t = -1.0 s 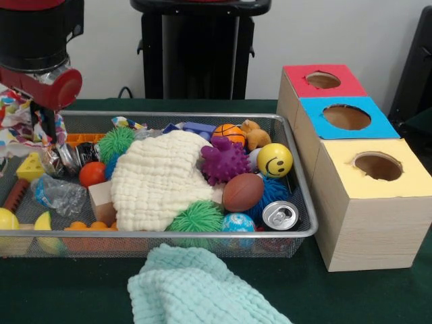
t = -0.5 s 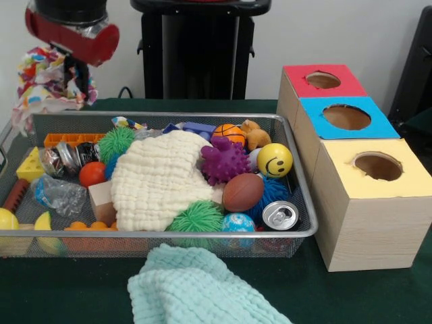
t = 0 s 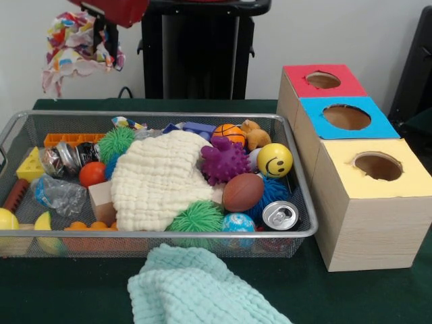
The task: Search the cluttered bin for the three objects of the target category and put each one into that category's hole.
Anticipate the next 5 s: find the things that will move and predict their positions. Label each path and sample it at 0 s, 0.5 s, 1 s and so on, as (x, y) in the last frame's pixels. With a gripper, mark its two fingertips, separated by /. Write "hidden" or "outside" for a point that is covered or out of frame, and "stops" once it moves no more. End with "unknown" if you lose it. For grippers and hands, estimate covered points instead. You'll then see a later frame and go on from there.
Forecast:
crumpled multicolored wrapping paper: (80, 48) (117, 30) (162, 30) (196, 46) (206, 84) (216, 104) (231, 87) (247, 70) (249, 74) (225, 82) (149, 52)
gripper: (102, 62)/(102, 62) (139, 42)/(139, 42) (185, 39)/(185, 39) (220, 56)/(220, 56) (224, 100)/(224, 100) (240, 116)/(240, 116) (249, 97)/(249, 97) (268, 77)/(268, 77) (283, 88)/(283, 88) (232, 93)/(232, 93) (161, 64)/(161, 64)

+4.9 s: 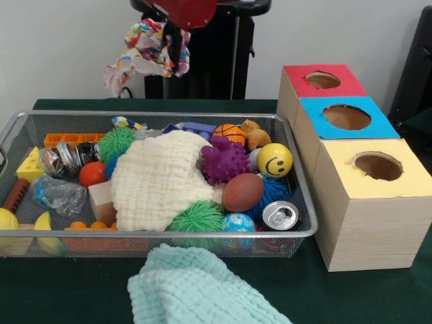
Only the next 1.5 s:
crumpled multicolored wrapping paper: (149, 52) (167, 59) (203, 95) (222, 125)
gripper: (162, 65)/(162, 65) (183, 70)/(183, 70) (225, 105)/(225, 105) (252, 170)/(252, 170)

